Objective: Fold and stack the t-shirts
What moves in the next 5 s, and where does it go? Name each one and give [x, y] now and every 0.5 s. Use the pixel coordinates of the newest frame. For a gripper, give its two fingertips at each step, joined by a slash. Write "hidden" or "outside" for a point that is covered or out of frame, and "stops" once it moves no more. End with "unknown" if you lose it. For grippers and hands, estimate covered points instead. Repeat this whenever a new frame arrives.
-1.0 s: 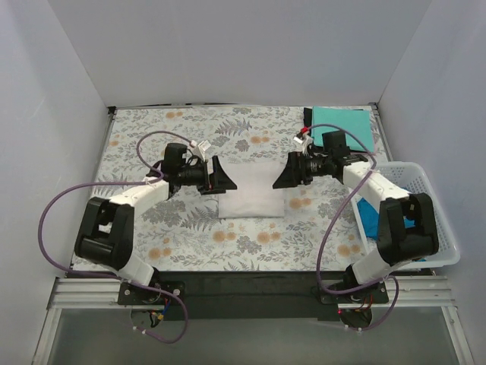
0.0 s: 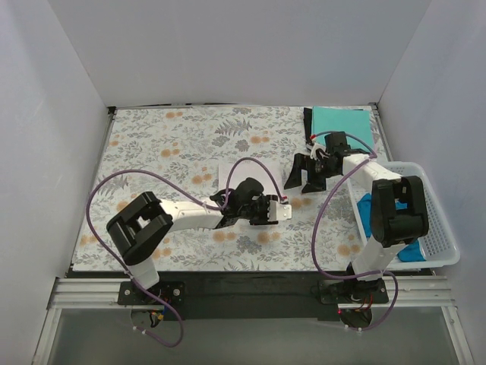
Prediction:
folded white t-shirt: [251, 190] [251, 190] [251, 189] [254, 189] [260, 182] [271, 160] [287, 130] [303, 121] [304, 106] [310, 111] [329, 113]
robot's left gripper: [271, 219]/[274, 225] [279, 222]/[281, 225] [283, 214]/[283, 214] [286, 208]/[286, 208] [286, 208]/[286, 208] [269, 200]/[282, 211] [251, 223]/[267, 230] [247, 224]/[264, 231] stops
robot's right gripper: [285, 187]/[302, 191] [284, 190]/[299, 197] [280, 195]/[293, 204] [270, 192]/[279, 203] [268, 191]/[269, 192] [277, 146]/[278, 146] [298, 125]/[298, 125] [312, 115]/[313, 115] [317, 101]/[318, 101] [323, 108]/[323, 108] [337, 110]/[338, 110]

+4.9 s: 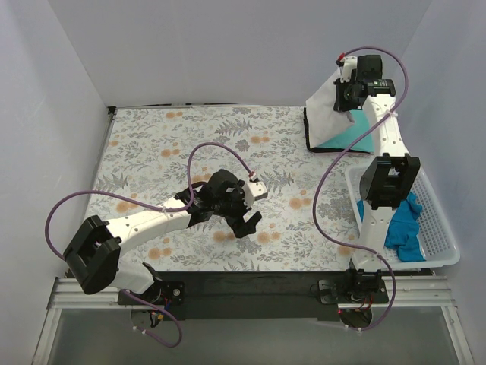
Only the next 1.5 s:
folded white t-shirt: [328, 113] [335, 117] [342, 124] [345, 126]
robot's left gripper: [246, 223]/[263, 231] [245, 224]/[263, 232] [246, 224]/[264, 231] [236, 200]/[254, 195]
robot's right gripper: [336, 107]/[336, 107] [346, 111]/[346, 111] [342, 117]/[360, 110] [350, 111]/[374, 101]

